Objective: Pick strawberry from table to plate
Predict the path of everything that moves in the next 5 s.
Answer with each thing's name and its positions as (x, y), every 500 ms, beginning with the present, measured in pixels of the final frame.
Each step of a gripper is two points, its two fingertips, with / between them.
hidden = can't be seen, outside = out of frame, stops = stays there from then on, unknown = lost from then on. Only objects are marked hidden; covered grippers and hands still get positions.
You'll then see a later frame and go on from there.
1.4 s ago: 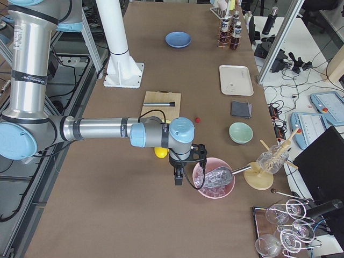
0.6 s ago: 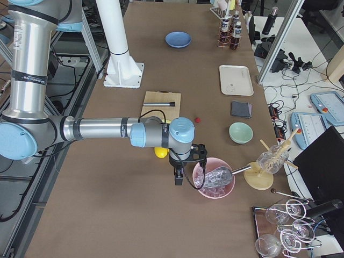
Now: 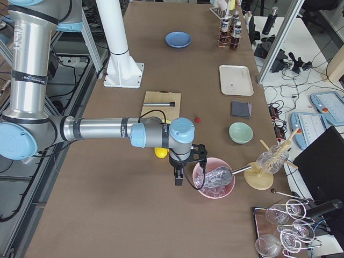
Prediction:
blue plate: (178, 39) (178, 39) (178, 39) (178, 39) (178, 39) (178, 39) (179, 40) (180, 41) (182, 42) (184, 49) (187, 62)
robot's left gripper: outside outside outside outside/(192, 2) (191, 12)/(188, 15) (186, 26)/(184, 28) (183, 32)/(181, 34) (183, 33)/(181, 35) (184, 36)/(184, 36) (188, 41)/(188, 41) (191, 54)/(191, 54)
robot's right gripper: (177, 164)/(177, 182) (177, 164)/(177, 182) (178, 162)/(179, 181) (185, 155)/(187, 173) (190, 145)/(190, 161) (190, 138)/(189, 154) stops

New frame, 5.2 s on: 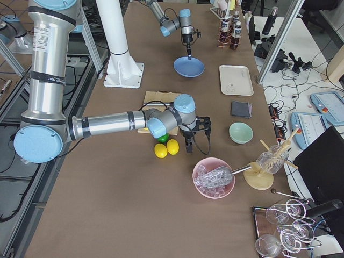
blue plate: (189, 67) (188, 71) (188, 75) stops
robot's left gripper: (190, 60)/(190, 60) (189, 66)/(189, 66) (191, 63)/(191, 64) (199, 41)/(197, 43) (203, 17)/(200, 20) outside/(200, 3) outside/(196, 1) stops
robot's right gripper: (190, 136)/(190, 151) (191, 135)/(191, 150) (194, 129)/(194, 144) (199, 117)/(198, 130) (200, 111)/(199, 124) (199, 111)/(198, 123) (199, 112)/(198, 123) (197, 114)/(196, 124) (198, 116)/(197, 125) (198, 117)/(198, 122) (202, 104)/(201, 107)

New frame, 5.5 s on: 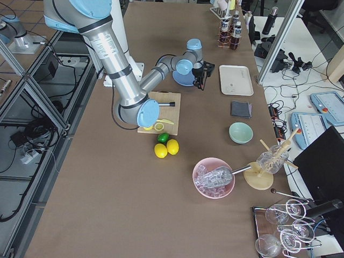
robot's right gripper: (201, 85)/(200, 89) (196, 76)/(193, 79) (190, 76)/(188, 78) (190, 75)/(186, 79) (196, 73)/(191, 80) (209, 82)/(205, 90) (213, 108)/(213, 119) (204, 139)/(206, 154) (191, 162)/(195, 180) (187, 167)/(190, 185) (185, 168)/(188, 186)

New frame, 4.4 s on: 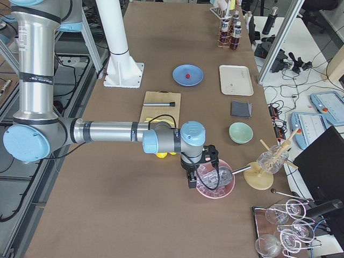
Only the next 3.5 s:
robot's right gripper: (187, 166)/(191, 185) (185, 168)/(188, 186) (185, 168)/(188, 186) (184, 169)/(186, 187) (182, 170)/(185, 188) stops

